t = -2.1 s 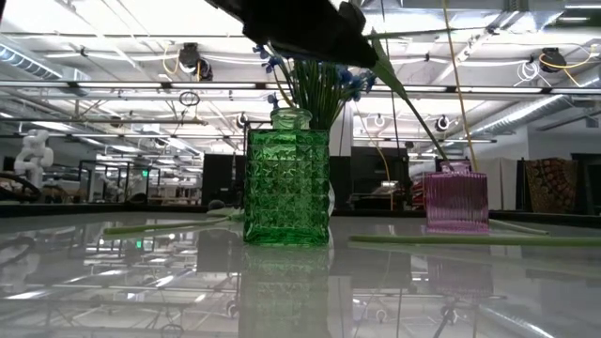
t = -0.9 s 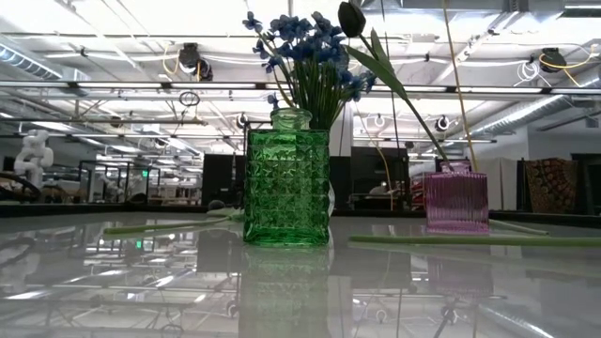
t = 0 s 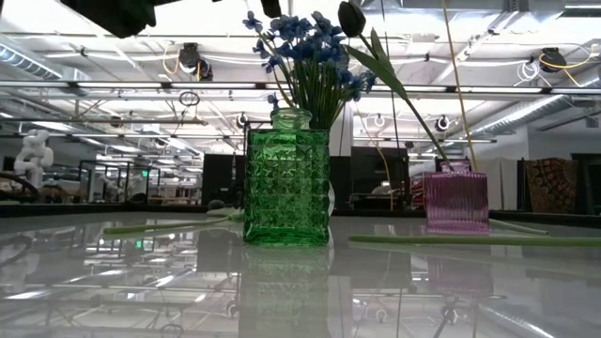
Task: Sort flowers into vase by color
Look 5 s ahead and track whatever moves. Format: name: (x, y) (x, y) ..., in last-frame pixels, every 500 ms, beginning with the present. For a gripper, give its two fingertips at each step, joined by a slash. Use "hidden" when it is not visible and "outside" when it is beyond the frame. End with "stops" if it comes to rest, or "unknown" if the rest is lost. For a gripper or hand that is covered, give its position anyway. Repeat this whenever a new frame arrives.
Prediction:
dark tulip with green leaves: hidden hidden hidden hidden hidden (473, 45) (477, 53) (474, 63) (472, 74) (472, 82) (470, 84)
robot's left gripper: outside outside outside (262, 27)/(257, 14) (234, 78)/(228, 72) (235, 80)/(229, 75) (240, 80)/(236, 76) (240, 80)/(236, 76) (240, 80)/(236, 76) (239, 83)/(235, 79) (227, 122)/(225, 121)
robot's right gripper: outside outside outside outside (449, 18)/(449, 18) (470, 33)/(469, 33) (467, 55)/(467, 56) (464, 66)/(464, 66) (460, 77)/(460, 78) (460, 87)/(460, 94) (467, 69)/(467, 85)

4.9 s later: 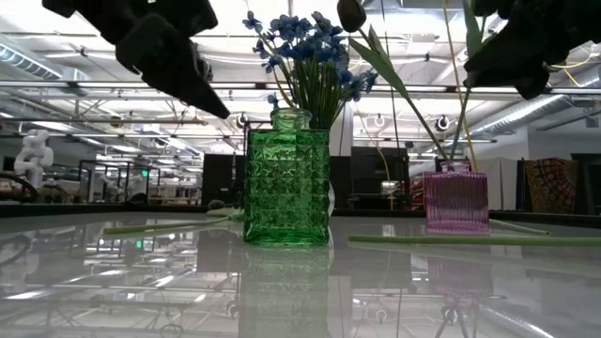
dark tulip with green leaves: (469, 84) (472, 84) (476, 86) stops
white and blue tulip: (202, 222) (202, 222) (204, 222) (206, 222) (205, 219) (205, 209) (176, 210) (162, 218) (160, 220) (160, 220) (151, 218)
leafy long-stemmed tulip: (230, 210) (230, 210) (230, 210) (230, 210) (230, 210) (230, 210) (230, 210) (230, 210) (230, 210) (230, 210) (229, 198)
robot's left gripper: (228, 116)/(224, 115) (222, 144)/(226, 141) (222, 192)/(229, 190) (222, 217)/(229, 217) (225, 221)/(228, 222) (192, 205)/(193, 205) (154, 201)/(154, 200) (187, 176)/(191, 179) (215, 195)/(229, 194) (215, 214)/(233, 211) (219, 215)/(237, 212)
robot's right gripper: (463, 70)/(463, 84) (473, 65)/(474, 84) (474, 54)/(475, 73) (477, 36)/(477, 55) (477, 33)/(476, 53) (476, 31)/(475, 51) (477, 30)/(476, 51) (478, 30)/(476, 51) (474, 26)/(473, 47) stops

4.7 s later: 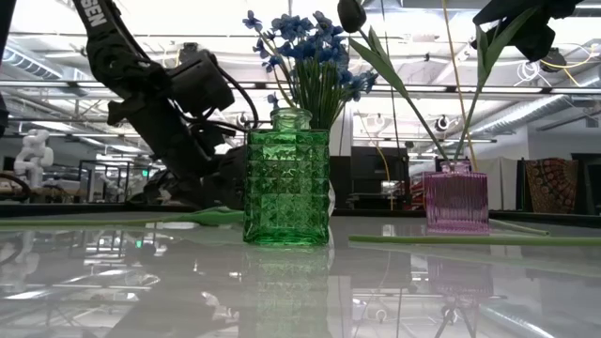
dark tulip with green leaves: (480, 87) (480, 87) (480, 87) (480, 87) (487, 89) (495, 90) (499, 92) stops
white and blue tulip: (160, 220) (145, 216) (130, 213) (115, 209) stops
leafy long-stemmed tulip: (230, 210) (228, 190) (226, 169) (224, 148) (171, 93) (119, 38) hidden hidden hidden hidden (220, 5)
robot's left gripper: (218, 212)/(235, 209) (217, 221)/(235, 219) (225, 217)/(226, 217) (213, 154)/(213, 154) (202, 74)/(202, 74) (188, 6)/(188, 6) outside outside outside outside outside
robot's right gripper: (473, 25)/(472, 46) (473, 24)/(472, 45) (473, 24)/(472, 45) (468, 11)/(467, 34) outside outside outside outside outside outside outside

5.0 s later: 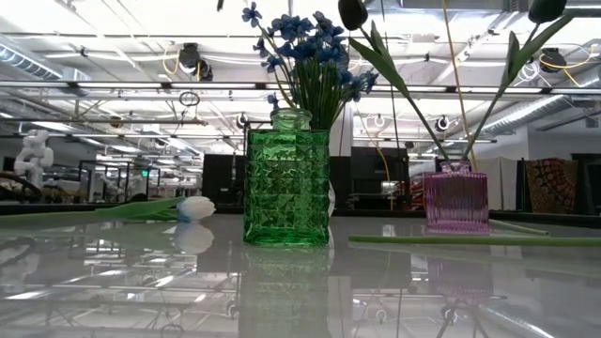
leafy long-stemmed tulip: (220, 5) (351, 17) (454, 31) (446, 56) (443, 61) (441, 66) (434, 69) (425, 73) (418, 75) stops
robot's right gripper: outside outside outside (435, 20)/(435, 21) (438, 34)/(438, 34) (433, 45)/(433, 45) (430, 56)/(430, 57) (453, 70)/(451, 76) (438, 36)/(436, 49) (417, 49)/(417, 58) (409, 65)/(409, 66)

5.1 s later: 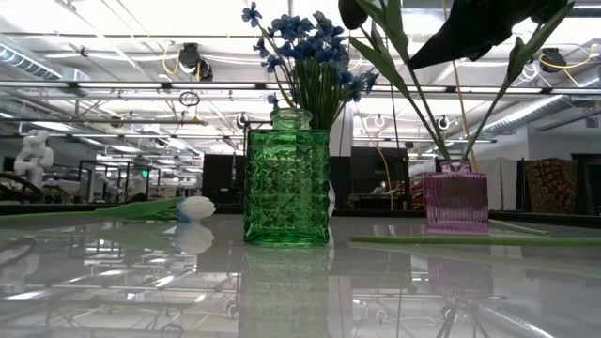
dark tulip with green leaves: (406, 97) (406, 97) (406, 97) (406, 96) (408, 94) (408, 93) (408, 95) (425, 88) stops
leafy long-stemmed tulip: (414, 77) (413, 77) (412, 77) (416, 74) (428, 66) (435, 64) (436, 70) (444, 79) (442, 83) stops
purple ribbed glass vase: (456, 199) (456, 199) (456, 199) (456, 199) (456, 199) (457, 199) (458, 200) (470, 200) (475, 200) stops
robot's left gripper: outside outside outside outside outside outside outside outside outside (237, 31)/(238, 32) (172, 123)/(174, 122)
robot's right gripper: (410, 66)/(410, 66) (417, 61)/(417, 62) (414, 60)/(413, 68) (400, 64)/(401, 68) (405, 55)/(405, 55) (422, 38)/(422, 38) (424, 52)/(424, 52) (438, 81)/(437, 81) (450, 72)/(446, 76) outside outside

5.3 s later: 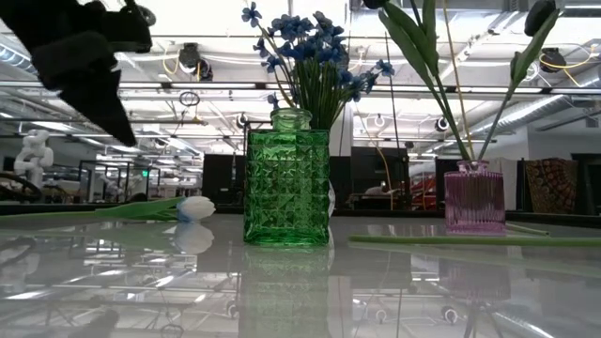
white and blue tulip: (117, 211) (117, 211) (118, 211) (129, 184) (193, 11) hidden (262, 16) (289, 46) (299, 53) (308, 67) (316, 75)
robot's left gripper: (135, 142)/(135, 143) (83, 200)/(79, 206) (80, 219)/(75, 226) (88, 217)/(87, 217) outside outside outside outside outside (340, 5)/(342, 0) (334, 34)/(340, 17)

